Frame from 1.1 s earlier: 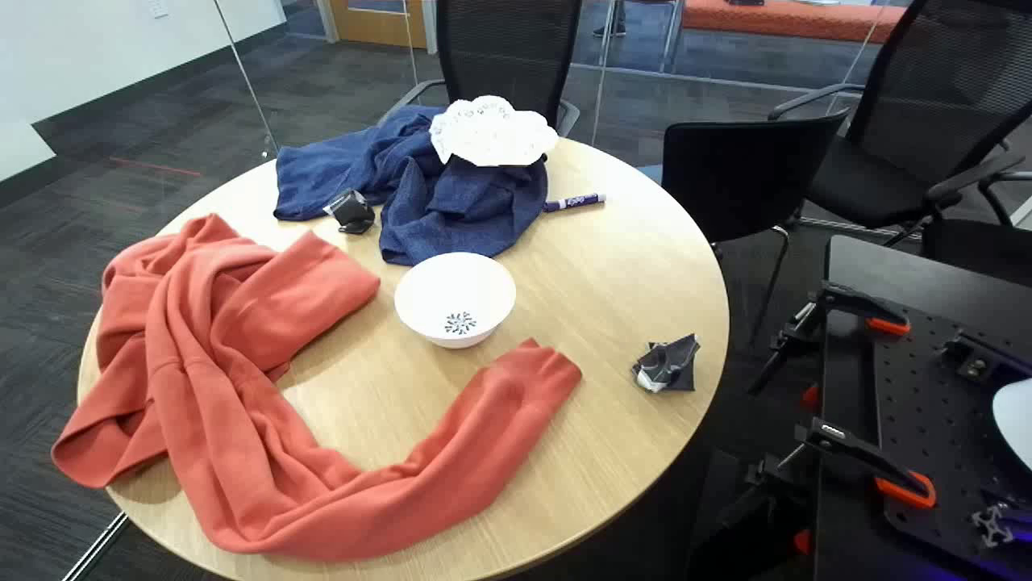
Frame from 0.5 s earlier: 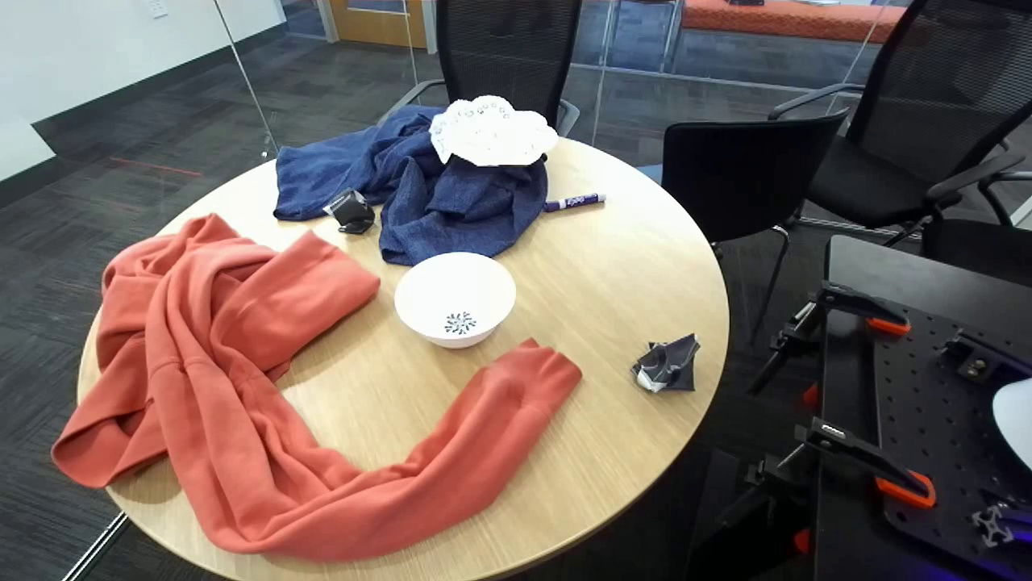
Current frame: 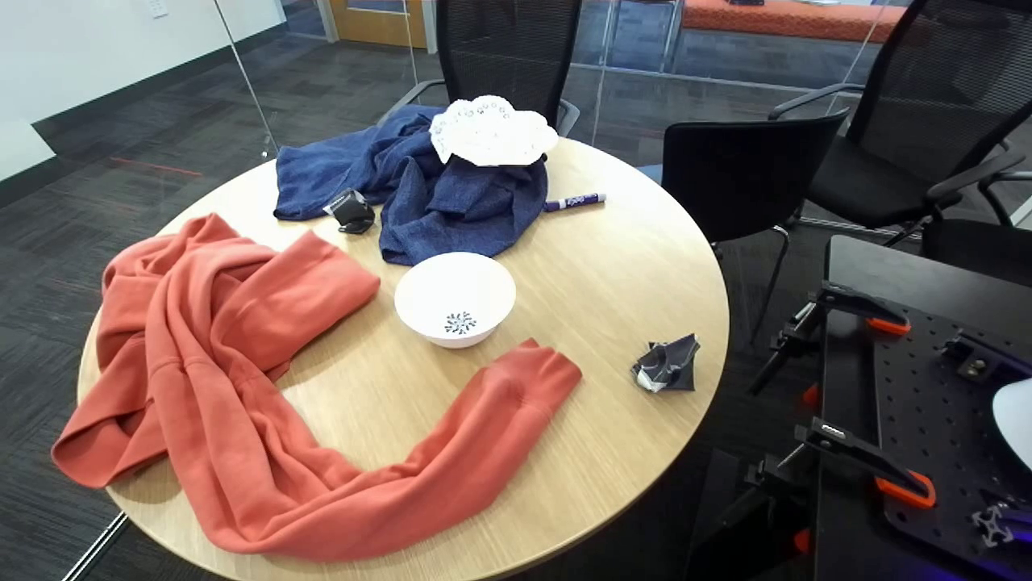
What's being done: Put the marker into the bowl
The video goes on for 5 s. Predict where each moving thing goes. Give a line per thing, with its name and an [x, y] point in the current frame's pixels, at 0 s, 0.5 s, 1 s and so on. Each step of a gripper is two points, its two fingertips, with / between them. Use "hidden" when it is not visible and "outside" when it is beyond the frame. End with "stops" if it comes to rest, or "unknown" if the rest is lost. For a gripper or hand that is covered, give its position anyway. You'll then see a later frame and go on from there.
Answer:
gripper: outside outside outside/[709, 7] outside/[700, 21] [639, 45]/[647, 89] [610, 105]/[625, 142] [595, 130]/[609, 163] [591, 150]/[604, 181] [585, 151]/[597, 181] [574, 167]/[587, 196] [566, 180]/[579, 209]

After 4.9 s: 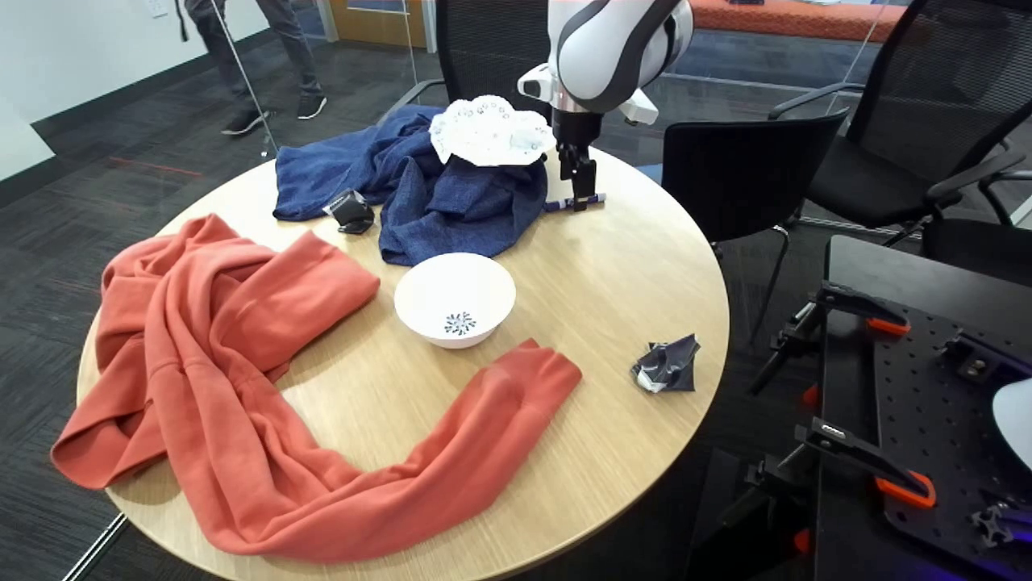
purple marker: [574, 202] [574, 202] [577, 200] [585, 173] [583, 176] [564, 192] [523, 212] [499, 243] [478, 276] [456, 309] [442, 312]
gripper: [566, 179]/[580, 208] [569, 193]/[577, 210] [572, 199]/[575, 205] [582, 169]/[585, 175] [578, 172]/[583, 179] [557, 193]/[563, 200] [517, 208]/[525, 216] [473, 237]/[483, 246] [462, 267]/[473, 276] [451, 275]/[467, 288] [433, 249]/[476, 286]

